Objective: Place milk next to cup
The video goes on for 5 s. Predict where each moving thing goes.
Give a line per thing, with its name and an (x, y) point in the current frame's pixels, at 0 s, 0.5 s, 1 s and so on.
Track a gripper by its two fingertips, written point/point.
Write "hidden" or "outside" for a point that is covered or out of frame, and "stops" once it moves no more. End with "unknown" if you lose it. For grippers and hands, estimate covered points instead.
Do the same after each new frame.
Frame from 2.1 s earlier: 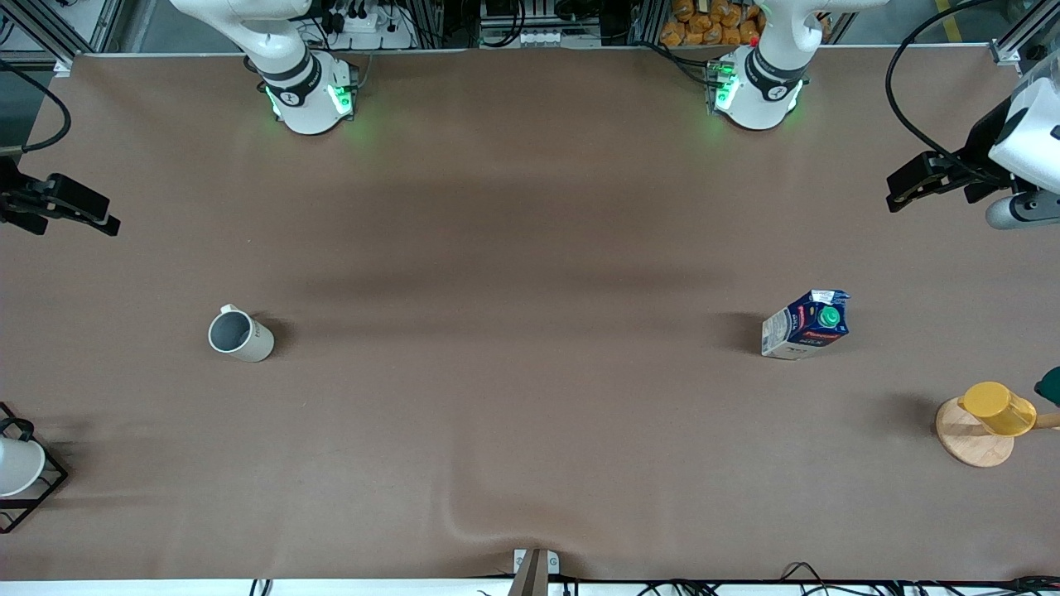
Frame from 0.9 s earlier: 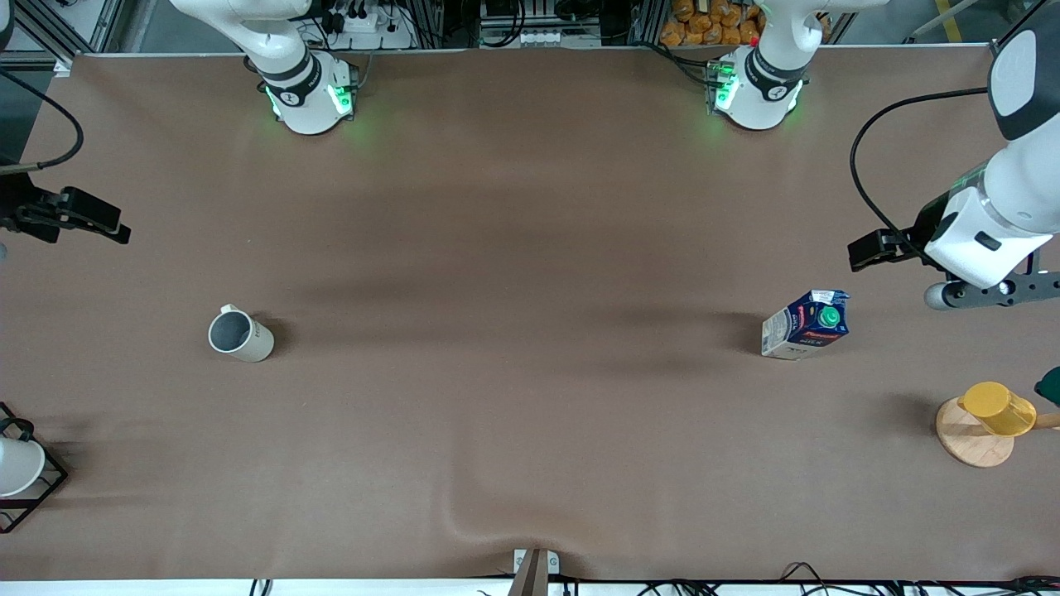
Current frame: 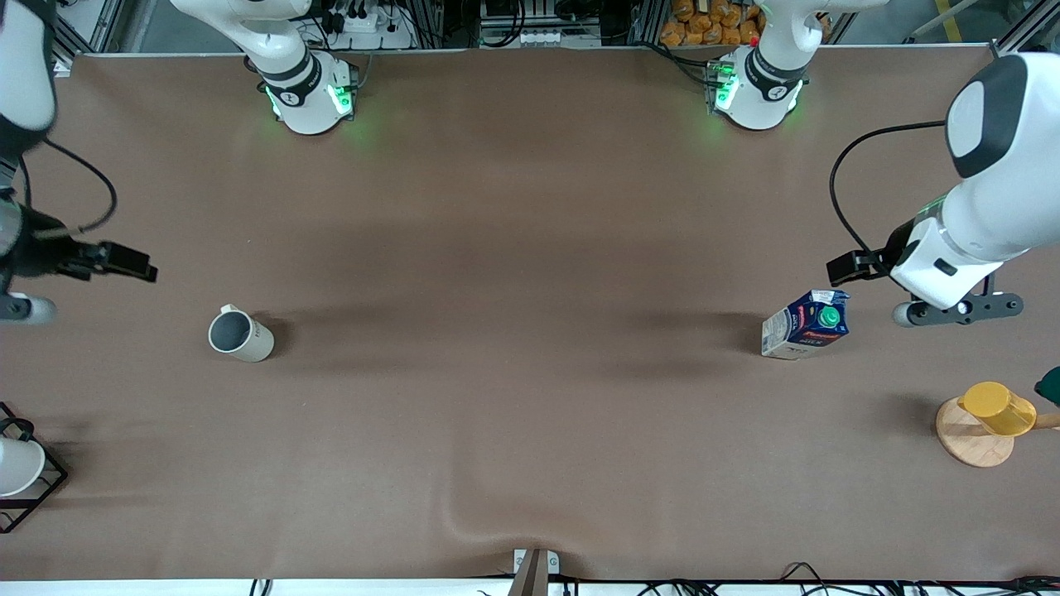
white cup with grey interior: (240, 334) (240, 334) (240, 334) (240, 334) (240, 334) (246, 333) (311, 324) (385, 314) (473, 308) (548, 304) (563, 311)
blue and white milk carton: (805, 324) (805, 324) (805, 324) (805, 324) (803, 325) (806, 330) (786, 319) (763, 306) (754, 304) (744, 302) (726, 299)
robot's left gripper: (835, 281)/(895, 275) (819, 307)/(875, 302) (807, 320)/(860, 317) (802, 316)/(852, 315) (806, 317)/(833, 316) (813, 321)/(834, 321) (804, 299)/(827, 300) (769, 292)/(792, 293) (756, 289)/(778, 290) (752, 287)/(775, 289) (736, 283)/(759, 285)
robot's right gripper: (92, 274)/(152, 275) (150, 311)/(203, 306) (154, 327)/(199, 317) (179, 338)/(213, 329) (196, 340)/(223, 331) (218, 338)/(220, 338) (244, 333)/(246, 333) (363, 311)/(365, 311) (485, 288)/(487, 288) (529, 294)/(531, 295) (544, 299)/(548, 301)

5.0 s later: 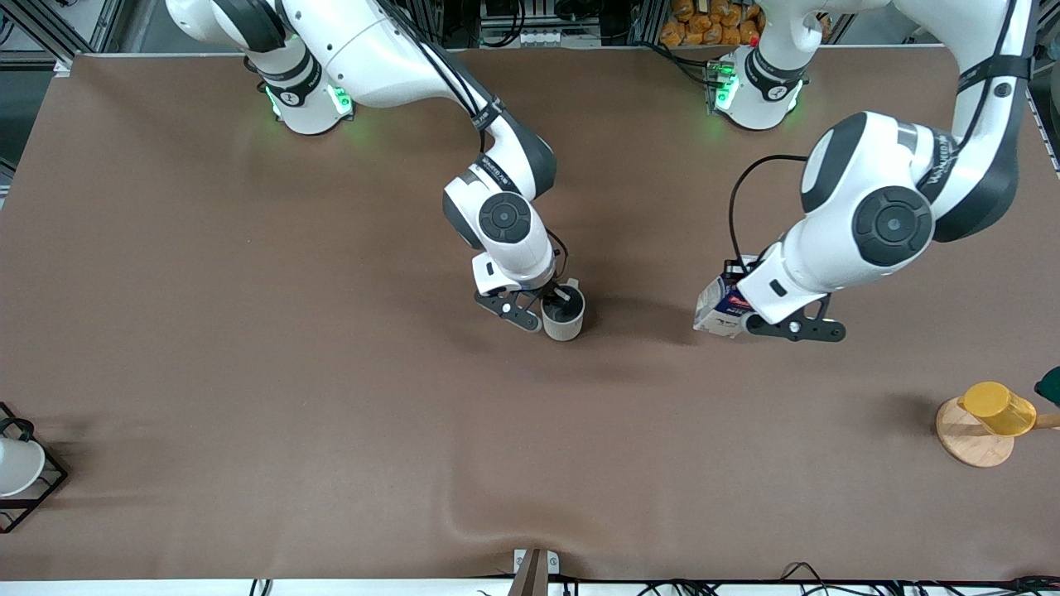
blue and white milk carton: (729, 300) (676, 281) hidden hidden hidden hidden hidden (563, 257) stops
robot's left gripper: (738, 284)/(760, 286) (678, 266)/(700, 266) (620, 238)/(641, 237) (583, 232)/(604, 229) (557, 243)/(577, 240) (554, 250)/(573, 247) (539, 256)/(584, 250) (570, 223)/(628, 214) (710, 212)/(773, 193) (795, 220)/(861, 204) (831, 216)/(901, 207)
robot's right gripper: (545, 299)/(548, 300) (523, 286)/(553, 303) (489, 272)/(533, 293) (361, 295)/(413, 309) (244, 315)/(298, 322) (124, 299)/(179, 295) (69, 265)/(128, 261) (55, 238)/(121, 229) (37, 239)/(103, 231) (41, 240)/(110, 232) (28, 240)/(101, 232)

